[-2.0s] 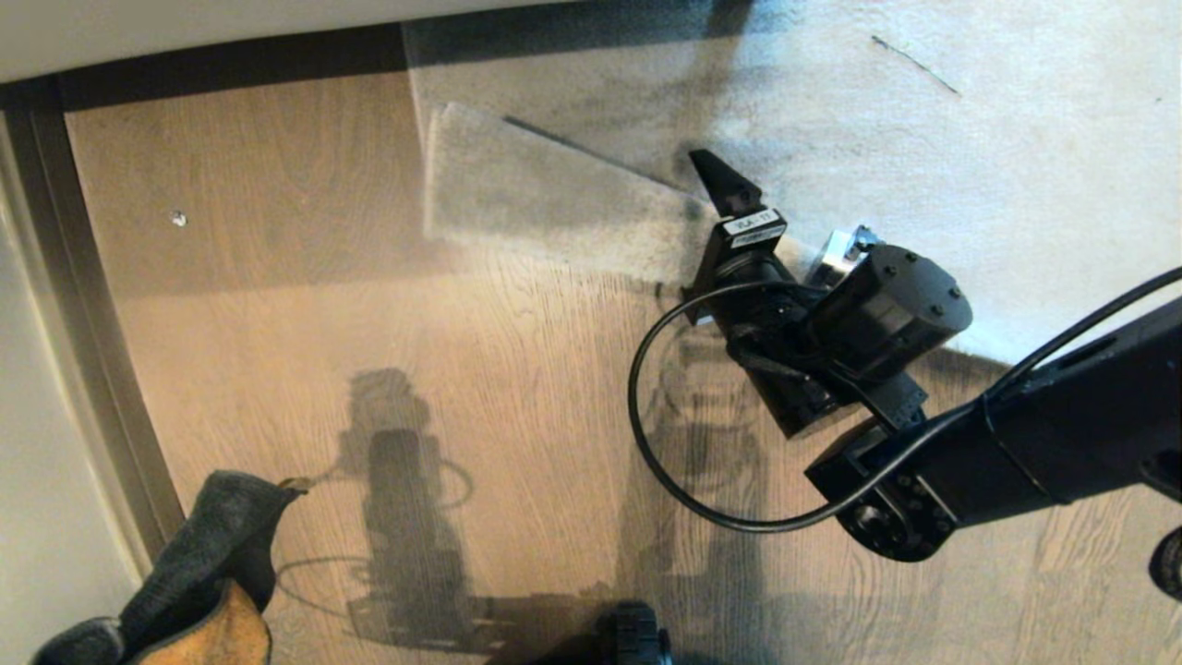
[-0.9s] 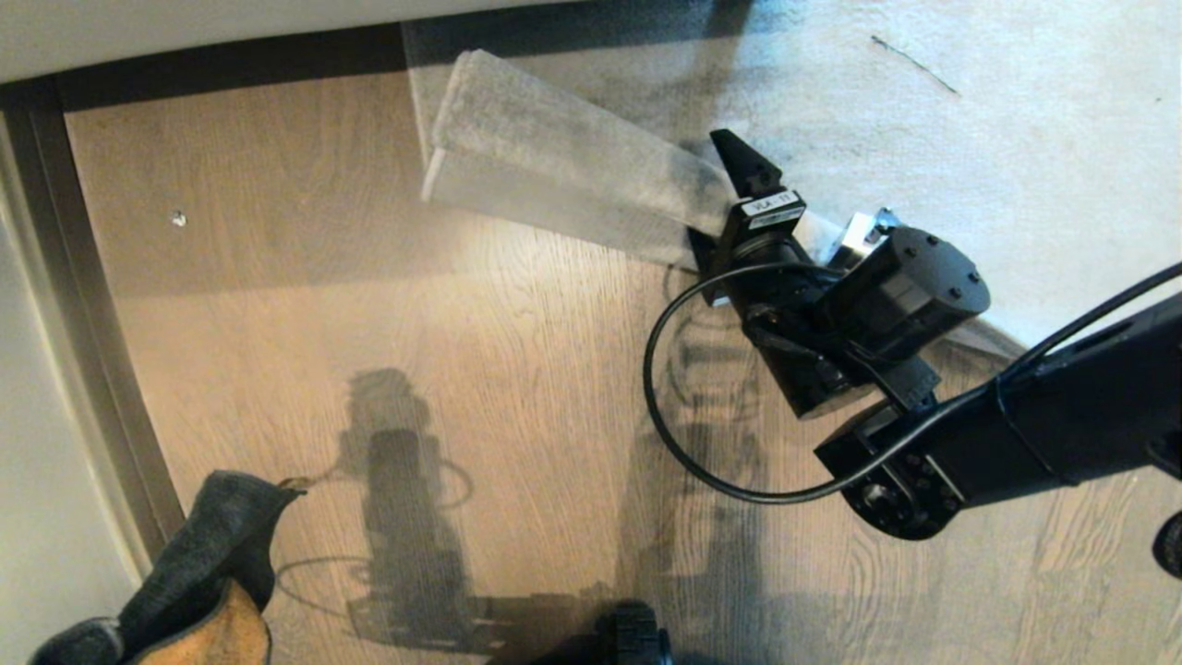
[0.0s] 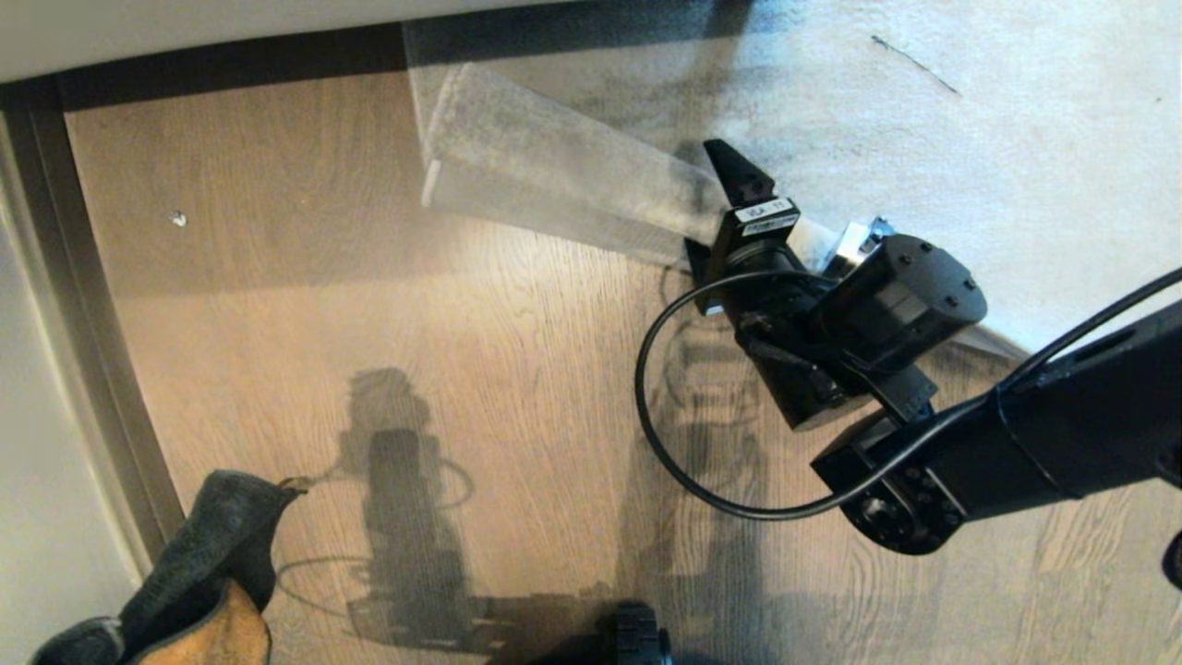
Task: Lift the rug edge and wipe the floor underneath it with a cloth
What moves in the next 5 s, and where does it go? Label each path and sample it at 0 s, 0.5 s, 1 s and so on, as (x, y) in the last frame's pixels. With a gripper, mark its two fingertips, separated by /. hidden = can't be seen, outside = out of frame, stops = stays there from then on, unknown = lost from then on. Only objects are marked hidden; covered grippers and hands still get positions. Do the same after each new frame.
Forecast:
orange and dark gray cloth: (190, 589) (190, 589) (190, 589) (190, 589) (190, 589) (190, 589) (190, 589) (190, 589) (190, 590) (203, 589) (229, 584)
robot's right gripper: (681, 144)/(663, 228) (672, 180)/(668, 194) (659, 222)/(657, 236) (705, 227)/(698, 241) (755, 188)/(745, 203) (762, 157)/(751, 173) (768, 129)/(756, 147) (763, 119)/(750, 139) (758, 128)/(746, 147) stops

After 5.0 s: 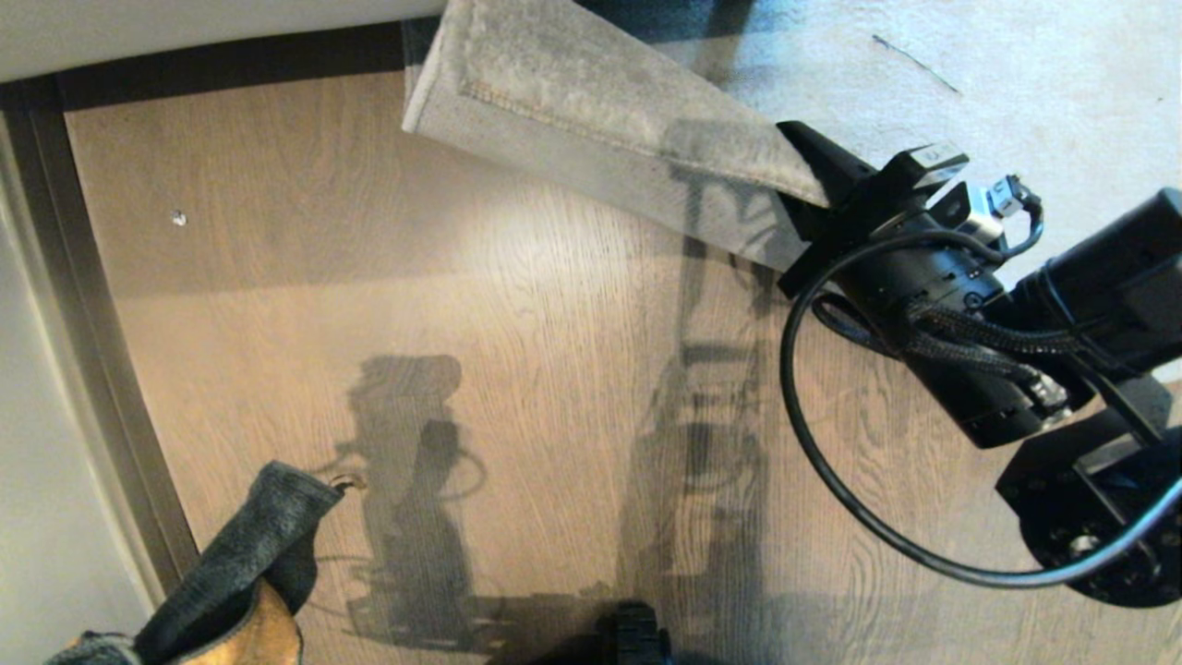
orange and dark gray cloth: (229, 584) (226, 582) (231, 582) (243, 589) (298, 511) (434, 413) (585, 318) (617, 303) (555, 272) (467, 227) (559, 270)
robot's left gripper: outside outside outside outside (192, 542)/(196, 545) (402, 461)/(405, 463) (586, 330)/(589, 331) (623, 304)/(627, 304) (519, 251)/(522, 251) (415, 225)/(418, 224) (536, 307)/(539, 307)

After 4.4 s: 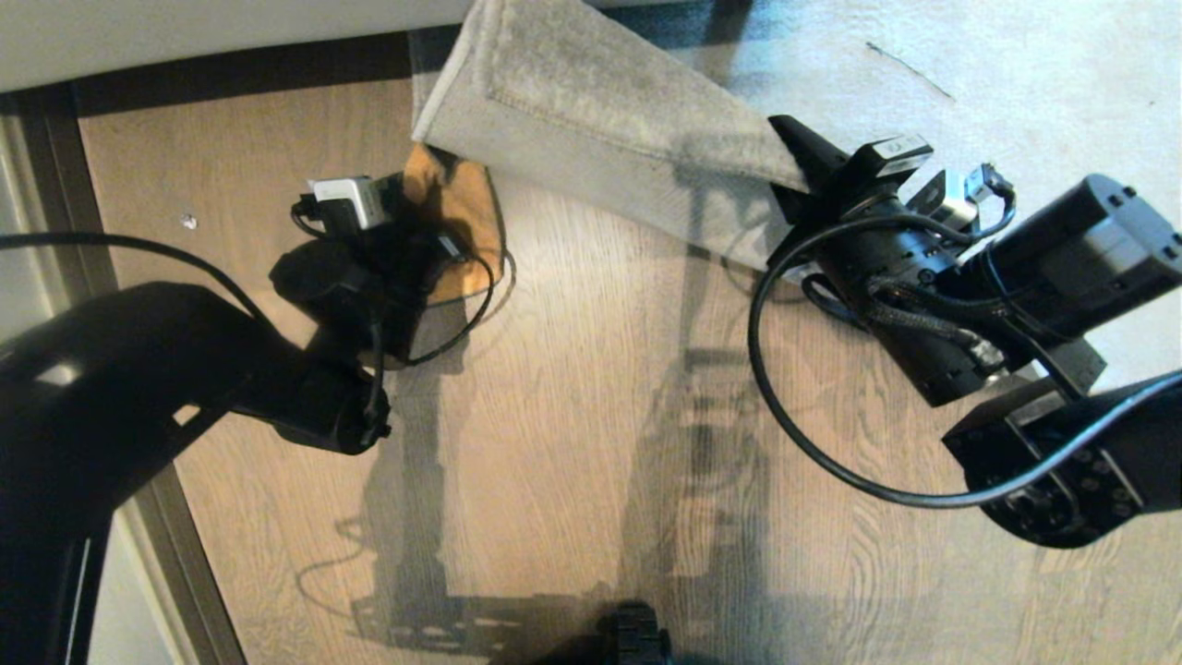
orange and dark gray cloth: (449, 218) (540, 261) (632, 304) (642, 314) (598, 301) (594, 310) (635, 344) (677, 378) (686, 356) (601, 302) (505, 269)
robot's left gripper: (419, 222)/(422, 222) (504, 289)/(507, 289) (661, 358)/(665, 359) (701, 394)/(705, 394) (596, 347)/(600, 347) (504, 278)/(508, 277) (520, 327)/(525, 327) (660, 444)/(665, 444) (696, 402)/(701, 402) (555, 312)/(559, 311) (451, 281)/(455, 280)

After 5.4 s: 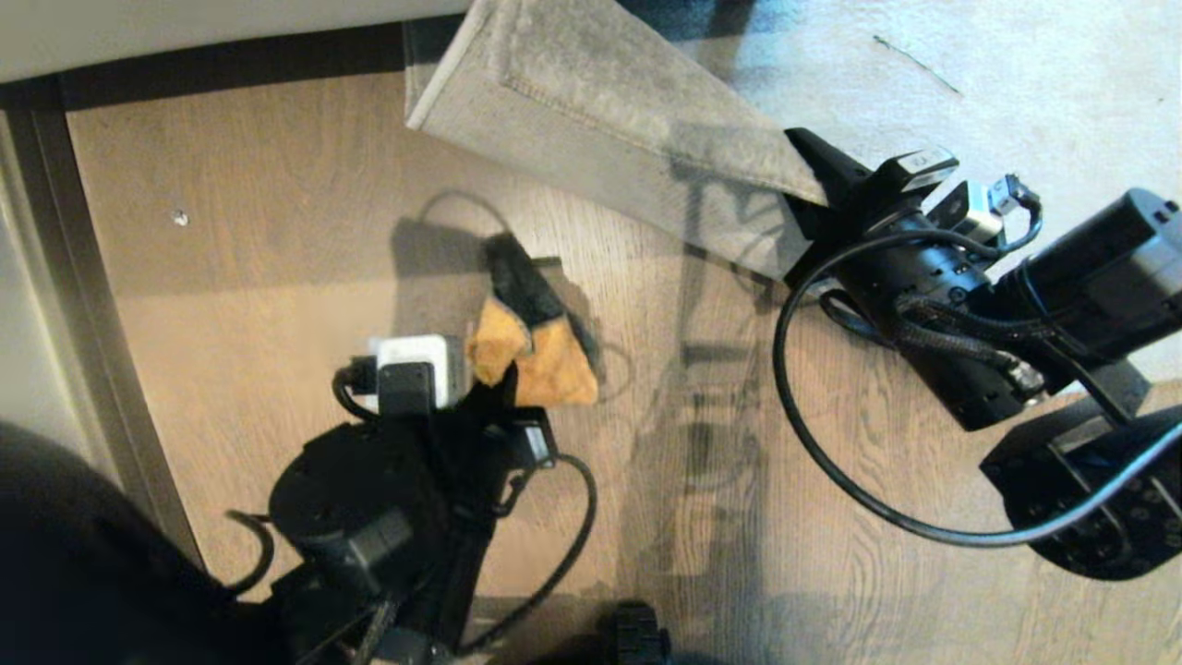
orange and dark gray cloth: (534, 331) (642, 360) (680, 336) (583, 286) (485, 252) (381, 325) (280, 372) (189, 349) (197, 377) (231, 508) (260, 580)
robot's left gripper: (507, 378)/(511, 378) (651, 419)/(656, 419) (676, 382)/(680, 381) (544, 296)/(548, 295) (443, 254)/(447, 253) (343, 336)/(348, 335) (224, 417)/(230, 416) (88, 407)/(97, 405) (105, 421)/(114, 421) (144, 588)/(150, 590) outside

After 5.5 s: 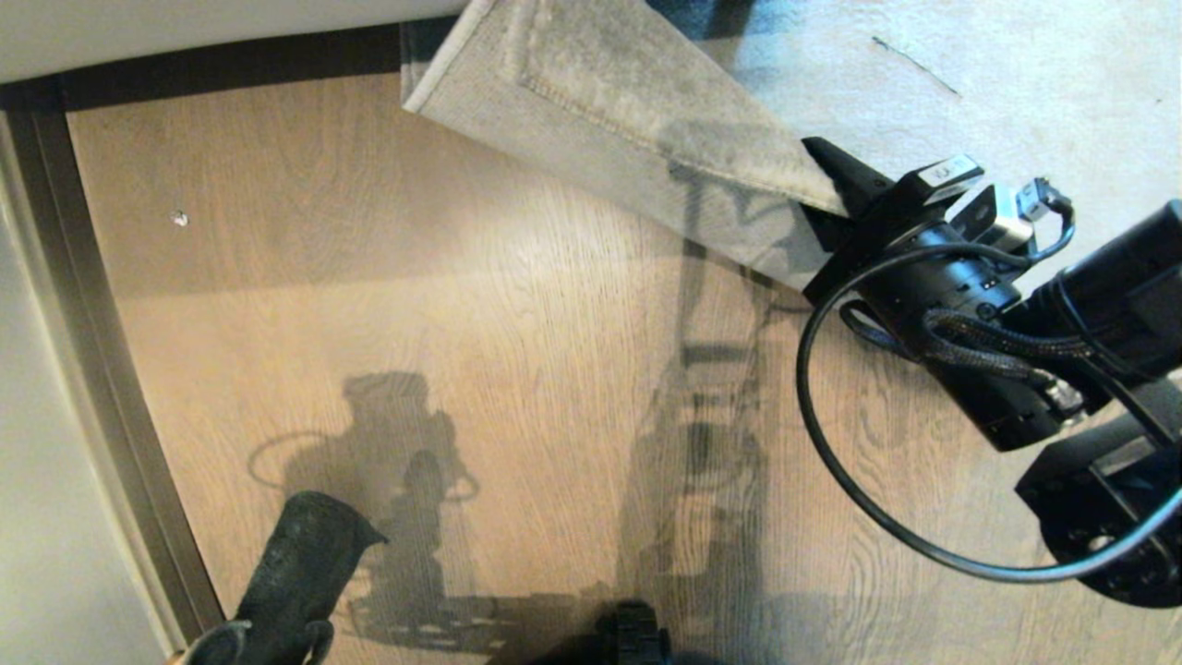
light gray rug: (842, 157) (844, 156) (846, 155) (847, 155) (846, 155) (842, 156) (832, 164) (826, 171) (817, 183) (803, 203) (802, 211)
orange and dark gray cloth: (290, 591) (253, 589) (217, 586) (185, 576) (174, 573) stops
robot's right gripper: (783, 145)/(773, 162) (789, 161)/(779, 178) (805, 158)/(795, 176) (812, 160)/(801, 178) (797, 162)/(786, 181) (787, 178)/(777, 197) (772, 215)/(763, 232) (761, 229)/(753, 245) (749, 233)/(726, 291) (664, 303)/(655, 375) (602, 387)/(614, 456)

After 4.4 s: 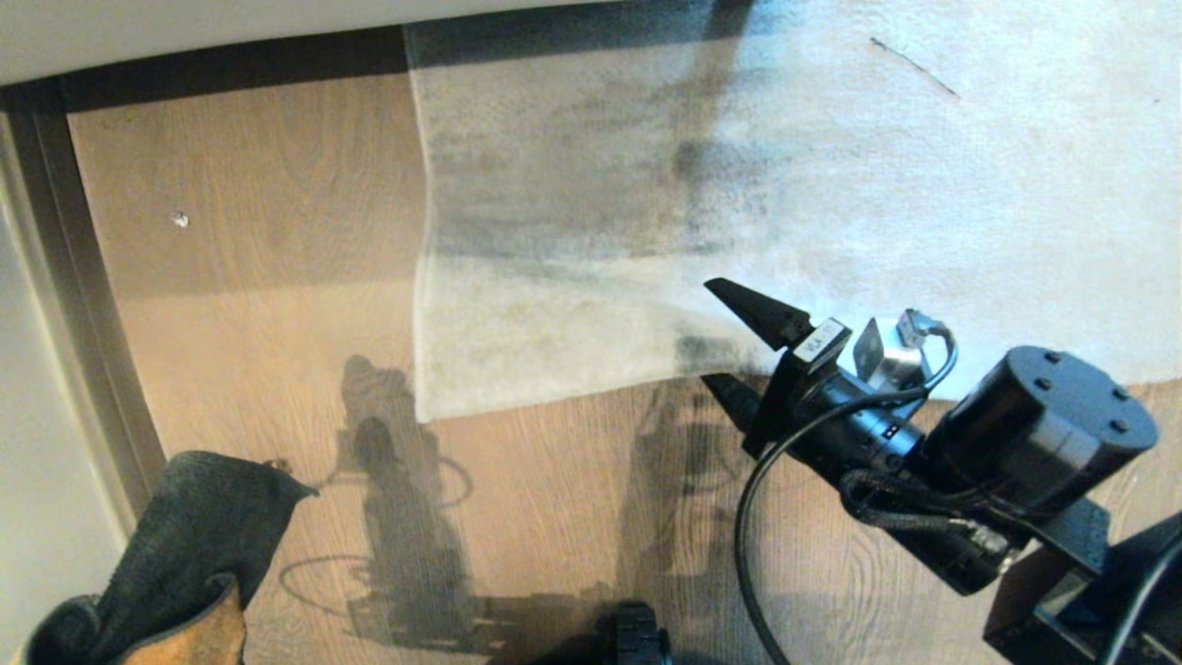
robot's right gripper: (683, 286)/(670, 356) (605, 378)/(615, 447) (600, 403)/(620, 467) (610, 432)/(615, 447) (611, 461)/(612, 462) (614, 442)/(615, 443) (613, 436)/(614, 437) (623, 432)/(624, 433) (635, 425)/(636, 426) (640, 414)/(640, 415) (651, 406)/(652, 407)

